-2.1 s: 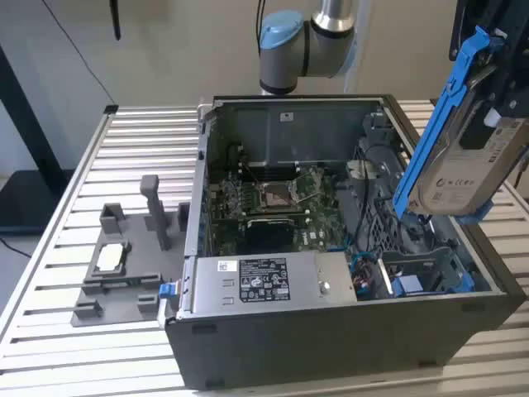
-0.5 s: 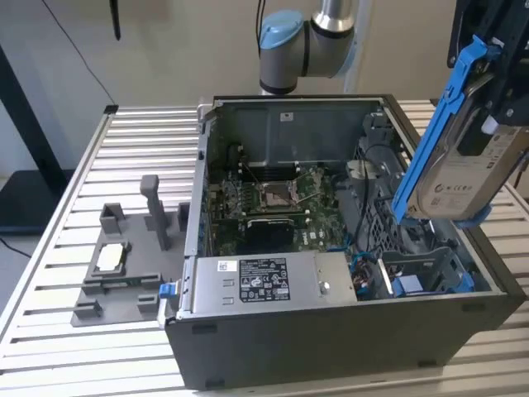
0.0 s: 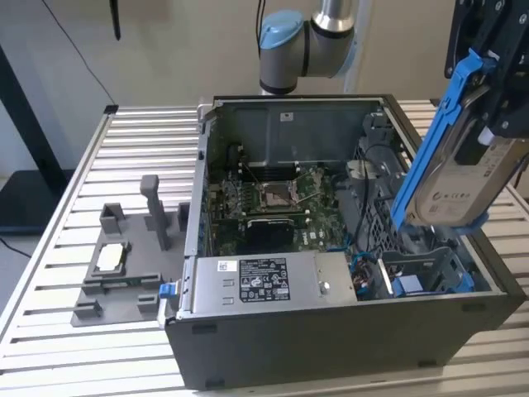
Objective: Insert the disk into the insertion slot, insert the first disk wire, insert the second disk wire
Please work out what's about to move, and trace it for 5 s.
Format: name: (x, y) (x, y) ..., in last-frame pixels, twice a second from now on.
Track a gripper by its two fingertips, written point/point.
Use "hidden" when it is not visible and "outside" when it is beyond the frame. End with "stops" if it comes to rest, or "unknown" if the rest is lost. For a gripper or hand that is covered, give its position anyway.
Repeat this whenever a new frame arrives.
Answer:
hard disk in blue caddy: (469, 152) (467, 157) (466, 163) (466, 165) (465, 167) (465, 169) (464, 173) (462, 178) (461, 183) (460, 186) (459, 188)
black two-finger gripper: (466, 164)/(459, 156) (465, 169)/(458, 161) (462, 175)/(455, 167) (461, 177)/(455, 169) (461, 179)/(454, 171) (460, 181)/(453, 173) (459, 184)/(452, 176) (457, 189)/(451, 181) (456, 193)/(449, 185) (454, 197)/(447, 189) (453, 198)/(447, 190)

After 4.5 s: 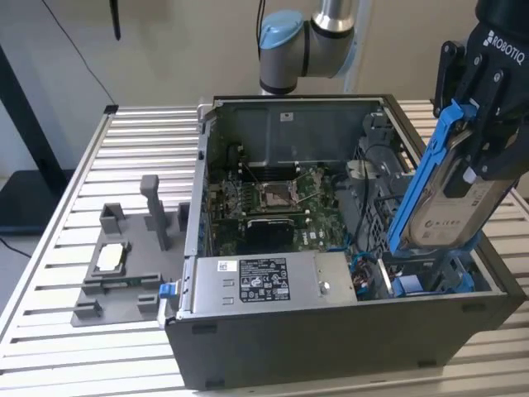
hard disk in blue caddy: (460, 186) (459, 188) (458, 191) (456, 196) (453, 202) (451, 207) (448, 212) (447, 215) (446, 217) (443, 221) (442, 225)
black two-finger gripper: (454, 197)/(447, 189) (453, 198)/(447, 190) (453, 201)/(446, 193) (452, 207)/(445, 198) (451, 212)/(444, 204) (450, 217)/(443, 209) (448, 223)/(442, 215) (448, 226)/(441, 217) (447, 228)/(440, 220) (444, 231)/(437, 223) (441, 235)/(434, 226)

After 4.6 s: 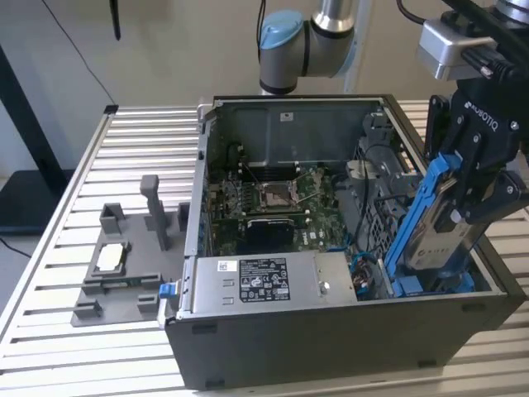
hard disk in blue caddy: (443, 222) (441, 225) (440, 229) (438, 233) (437, 235) (437, 234) (436, 237) (435, 241) stops
black two-finger gripper: (443, 232)/(436, 223) (440, 235)/(434, 227) (437, 239)/(431, 231) (434, 243)/(429, 235) (432, 246)/(427, 237) (431, 244)/(426, 236) (432, 245)/(425, 234) (433, 247)/(424, 232) (432, 246)/(425, 234) stops

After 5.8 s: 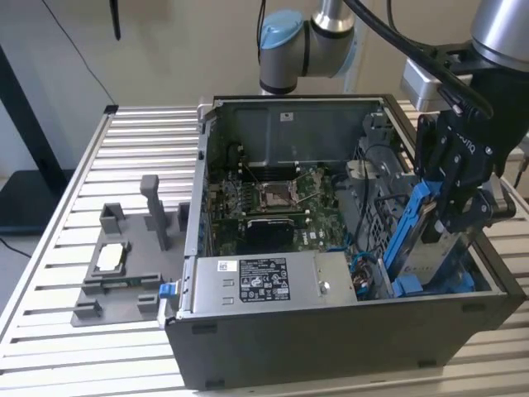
hard disk in blue caddy: (431, 239) (416, 273) (410, 286) stops
black two-finger gripper: (429, 242)/(423, 234) (431, 244)/(420, 224) (433, 239)/(420, 215) (436, 230)/(422, 206) (437, 229)/(423, 205) (437, 228)/(423, 204) (437, 227)/(423, 203) (436, 225)/(422, 202) (432, 224)/(418, 202) (427, 222)/(414, 202) (425, 221)/(412, 202)

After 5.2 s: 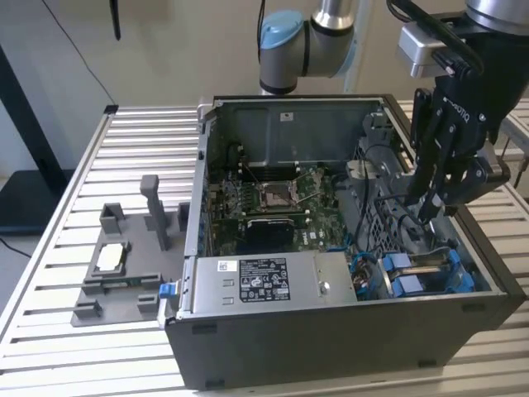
black two-finger gripper: (424, 221)/(412, 203) (423, 218)/(412, 202) (422, 214)/(411, 200) (420, 209)/(410, 197) (419, 210)/(409, 194) (417, 210)/(408, 192) (416, 209)/(408, 194) (416, 208)/(409, 196) (415, 207)/(410, 198) stops

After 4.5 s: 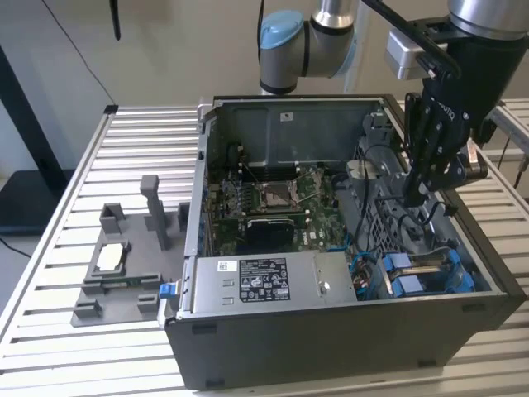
black disk cable: (395, 198) (395, 198) (396, 200) (397, 202) (399, 205) (401, 208) (403, 209) (405, 209) (407, 210) stops
black two-finger gripper: (414, 206)/(411, 200) (414, 206)/(411, 200) (415, 208)/(412, 203) (417, 212)/(414, 207) (420, 220)/(417, 214) (423, 228)/(419, 222) (426, 232)/(422, 226) (428, 235)/(424, 229) (432, 238)/(428, 232) (434, 241)/(430, 235) (436, 244)/(432, 238)

